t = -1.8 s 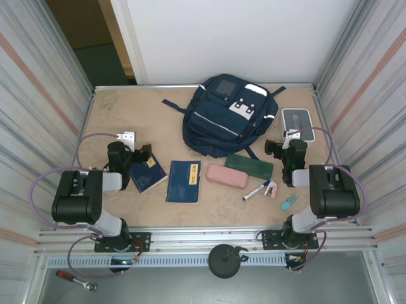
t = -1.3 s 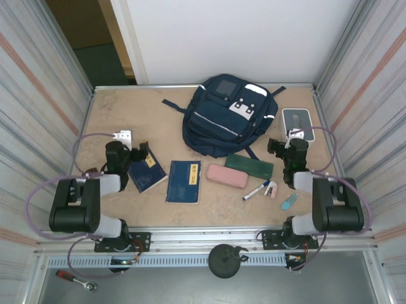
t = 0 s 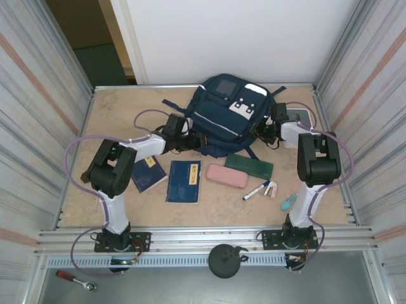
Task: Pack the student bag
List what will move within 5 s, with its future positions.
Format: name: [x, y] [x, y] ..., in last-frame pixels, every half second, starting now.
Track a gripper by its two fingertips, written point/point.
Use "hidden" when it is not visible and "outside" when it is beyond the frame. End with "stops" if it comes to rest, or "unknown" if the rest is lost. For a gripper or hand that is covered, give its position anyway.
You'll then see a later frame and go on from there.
navy blue backpack: [230, 115] [214, 114] [209, 115] [206, 116] [206, 114] [201, 113] [196, 113] stops
dark green case: [249, 167] [245, 161] [243, 156] [240, 151] [233, 148] [221, 148] [217, 148] stops
robot's left gripper: [192, 145]/[205, 143] [180, 136]/[180, 136] [159, 129]/[159, 129] [159, 129]/[159, 129] [158, 119]/[159, 118] [127, 120]/[139, 114] [186, 154]/[197, 157] [197, 143]/[206, 146] [197, 137]/[202, 138] [198, 137]/[198, 137] [180, 139]/[181, 139]
robot's right gripper: [252, 132]/[257, 135] [239, 127]/[241, 128] [226, 130]/[235, 135] [241, 124]/[249, 130] [243, 123]/[244, 123] [230, 112]/[230, 112] [222, 111]/[222, 111] [221, 110]/[221, 111] [220, 111]/[220, 111] [226, 114]/[226, 114] [232, 113]/[233, 113]

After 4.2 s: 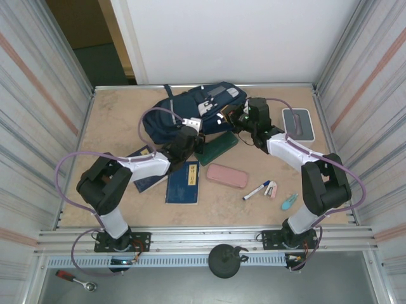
navy blue backpack: [194, 113] [197, 112] [193, 112] [191, 112] [193, 112] [196, 113] [196, 113] [194, 113] [197, 114] [200, 116] [201, 118]
robot's left gripper: [200, 135]/[201, 135] [192, 139]/[192, 140] [181, 144]/[182, 144] [188, 138]/[189, 138] [200, 143]/[201, 143] [201, 146]/[201, 146] [179, 143]/[180, 143] [186, 141]/[187, 141] [193, 142]/[194, 142] [180, 143]/[180, 143] [181, 144]/[181, 144]
robot's right gripper: [222, 110]/[222, 111] [230, 117]/[230, 117] [233, 114]/[233, 114] [233, 106]/[239, 113] [220, 124]/[232, 132] [210, 129]/[212, 132] [218, 126]/[219, 126] [224, 117]/[234, 126] [205, 129]/[211, 134] [223, 128]/[228, 131] [195, 139]/[207, 127]

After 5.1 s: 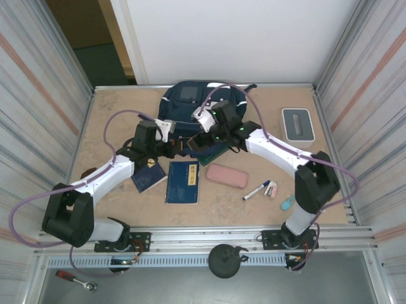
navy blue backpack: [201, 118] [202, 119] [204, 121] [204, 123] [205, 124] [205, 126] [206, 125] [208, 123] stops
robot's left gripper: [181, 144]/[182, 144] [177, 141]/[177, 141] [174, 140]/[174, 140] [182, 141]/[182, 141] [170, 137]/[171, 137] [163, 134]/[164, 134] [162, 131]/[163, 131] [164, 125]/[166, 124] [145, 117]/[159, 115] [183, 111]/[191, 123] [196, 117]/[200, 129]
robot's right gripper: [190, 141]/[202, 128] [196, 138]/[197, 137] [204, 138]/[211, 130] [188, 134]/[189, 132] [200, 130]/[200, 130] [206, 131]/[206, 131] [211, 132]/[211, 132] [211, 130]/[211, 130] [206, 124]/[206, 124] [207, 117]/[207, 117] [208, 116]/[208, 116]

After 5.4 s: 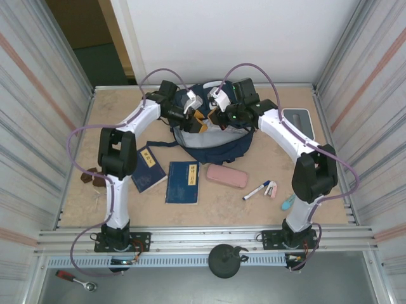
teal-blue book with yellow label: [183, 182] [183, 182] [183, 182] [183, 182] [183, 182] [183, 182] [182, 182] [179, 179] [175, 170] [178, 156] [181, 142]
robot's left gripper: [206, 122]/[206, 128] [203, 125]/[204, 128] [196, 105]/[201, 111] [162, 160]/[175, 161] [160, 188]/[172, 187] [165, 189]/[172, 188] [168, 188]/[173, 187] [161, 178]/[171, 174] [157, 178]/[165, 170] [167, 171]/[169, 169] [173, 155]/[173, 154]
robot's right gripper: [209, 116]/[209, 116] [210, 120]/[214, 118] [232, 130]/[243, 128] [193, 171]/[206, 167] [192, 185]/[204, 185] [193, 185]/[201, 185] [196, 182]/[196, 182] [190, 178]/[190, 178] [185, 168]/[186, 168] [187, 163]/[187, 163] [195, 149]/[201, 150]

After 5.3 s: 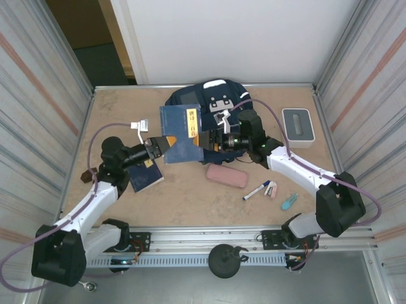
teal-blue book with yellow label: [182, 134] [211, 128] [241, 123] [257, 121] [255, 125] [258, 136] [251, 137] [227, 131] hidden hidden hidden
robot's left gripper: [175, 140]/[176, 140] [186, 134]/[188, 134] [197, 120]/[209, 126] [204, 127]/[212, 140] [210, 132]/[215, 145] [215, 134]/[215, 135] [210, 108]/[211, 109] [210, 104]/[210, 104] [210, 98]/[211, 99] [211, 100]/[211, 100] [180, 121]/[193, 126]
robot's right gripper: [194, 141]/[203, 143] [205, 127]/[205, 127] [265, 112]/[266, 113] [261, 122]/[262, 123] [259, 125]/[260, 126] [263, 134]/[264, 135] [255, 135]/[256, 137] [231, 130]/[232, 131] [218, 103]/[220, 107] [227, 113]/[232, 120] [238, 126]/[250, 130]

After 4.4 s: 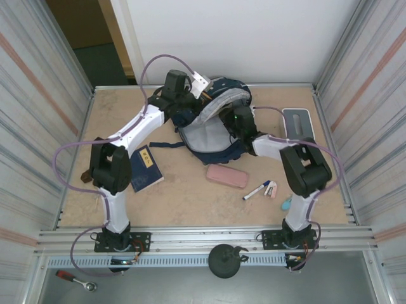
navy book with yellow label: [142, 168] [142, 168] [142, 168] [160, 173] [174, 177] [174, 176] [174, 176] [175, 167] [175, 154] [182, 143] [199, 133]
robot's left gripper: [210, 99]/[211, 100] [191, 109]/[203, 116] [149, 163]/[162, 159] [181, 176]/[194, 177] [153, 166]/[167, 163] [158, 176]/[168, 173] [161, 176]/[168, 174] [155, 171]/[166, 167] [159, 155]/[165, 151] [168, 148]/[168, 148] [176, 140]/[176, 140]
robot's right gripper: [223, 112]/[228, 120] [239, 123]/[249, 128] [230, 138]/[242, 141] [233, 140]/[246, 143] [193, 167]/[206, 165] [183, 175]/[194, 175] [183, 173]/[187, 174] [186, 165]/[186, 165] [186, 143]/[187, 143] [192, 138]/[200, 141] [191, 136]/[193, 137]

